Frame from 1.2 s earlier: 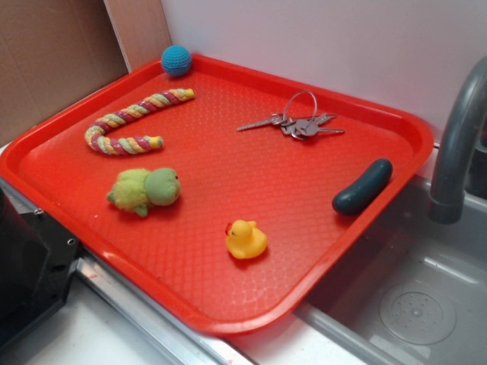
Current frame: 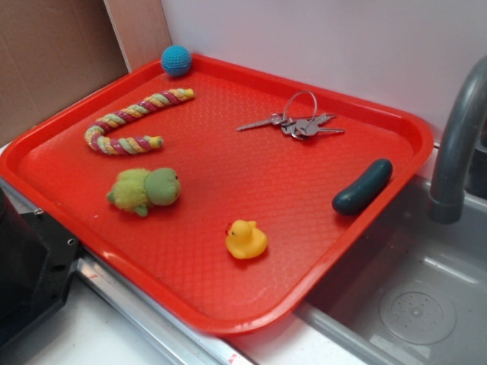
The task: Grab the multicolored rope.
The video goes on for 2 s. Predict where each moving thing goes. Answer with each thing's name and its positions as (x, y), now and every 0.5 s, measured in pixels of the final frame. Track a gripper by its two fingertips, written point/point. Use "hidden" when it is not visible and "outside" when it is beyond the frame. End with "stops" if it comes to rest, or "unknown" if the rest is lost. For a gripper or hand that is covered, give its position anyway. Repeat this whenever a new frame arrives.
robot's right gripper: outside (116, 23)/(156, 42) (119, 67)/(156, 83) (117, 93)/(154, 108) (115, 113)/(147, 125)

